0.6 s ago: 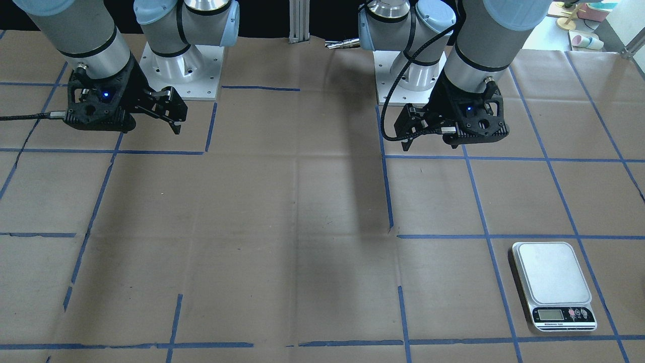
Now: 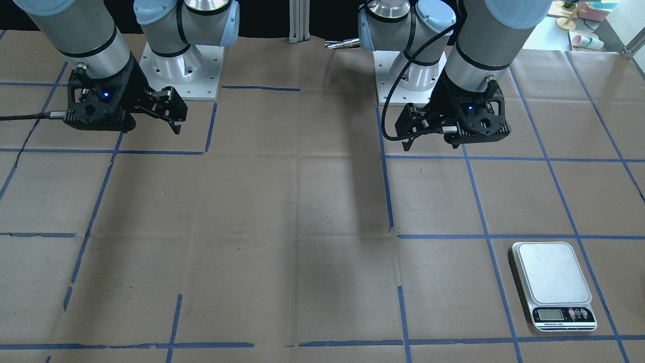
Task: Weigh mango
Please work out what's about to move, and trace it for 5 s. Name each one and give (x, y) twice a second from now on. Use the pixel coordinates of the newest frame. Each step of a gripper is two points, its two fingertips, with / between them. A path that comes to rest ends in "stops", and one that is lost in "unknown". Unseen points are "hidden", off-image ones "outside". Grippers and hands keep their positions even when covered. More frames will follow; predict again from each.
robot's left gripper: (450, 146)/(406, 148) (465, 155)/(419, 158) (560, 192)/(515, 198) outside outside outside outside outside outside outside outside

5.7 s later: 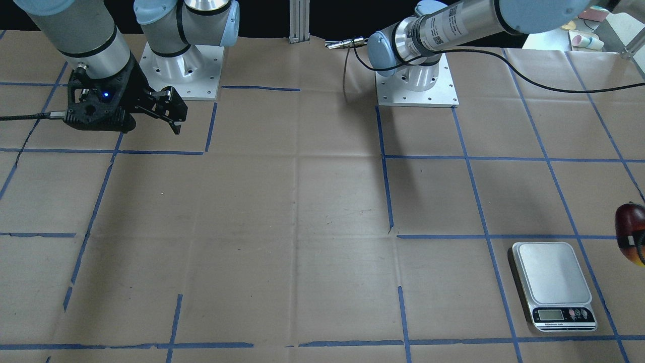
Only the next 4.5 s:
red-yellow mango: (635, 234) (608, 246) (582, 257) (571, 269) (576, 279) stops
robot's left gripper: (641, 245)/(620, 244) (589, 252)/(566, 254) (575, 272)/(552, 274) (575, 286)/(551, 289) (604, 289)/(567, 294) (609, 236)/(570, 243) (543, 192)/(501, 201) (470, 159)/(426, 165) (455, 146)/(411, 151) (447, 144)/(401, 144)

